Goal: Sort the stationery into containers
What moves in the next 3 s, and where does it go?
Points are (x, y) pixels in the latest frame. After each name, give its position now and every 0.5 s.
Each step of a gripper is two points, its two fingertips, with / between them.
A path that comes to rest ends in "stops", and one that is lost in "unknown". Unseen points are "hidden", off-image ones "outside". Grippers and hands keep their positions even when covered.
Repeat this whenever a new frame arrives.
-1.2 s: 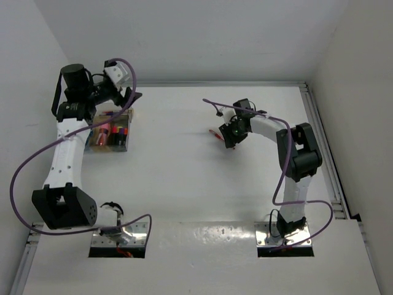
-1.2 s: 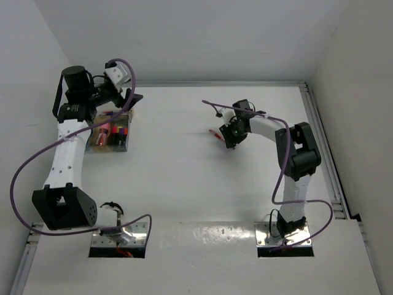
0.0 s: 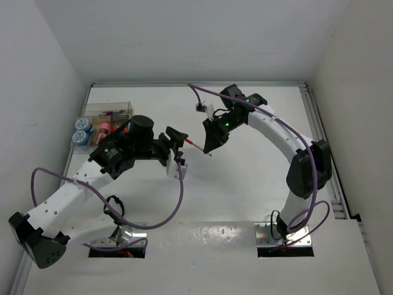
red pen: (198, 147) (195, 153) (195, 153) (193, 153) hidden hidden (114, 111)
robot's left gripper: (187, 136)/(183, 152) (194, 148)/(187, 160) (196, 146)/(192, 156) (192, 149)/(192, 151) (149, 115)/(149, 118) (112, 96)/(112, 98) (111, 100)/(111, 107)
robot's right gripper: (205, 151)/(205, 151) (202, 157)/(202, 157) (201, 158)/(201, 158) (200, 154)/(200, 154) (221, 114)/(229, 116) (224, 124)/(231, 127) (224, 126)/(231, 129)

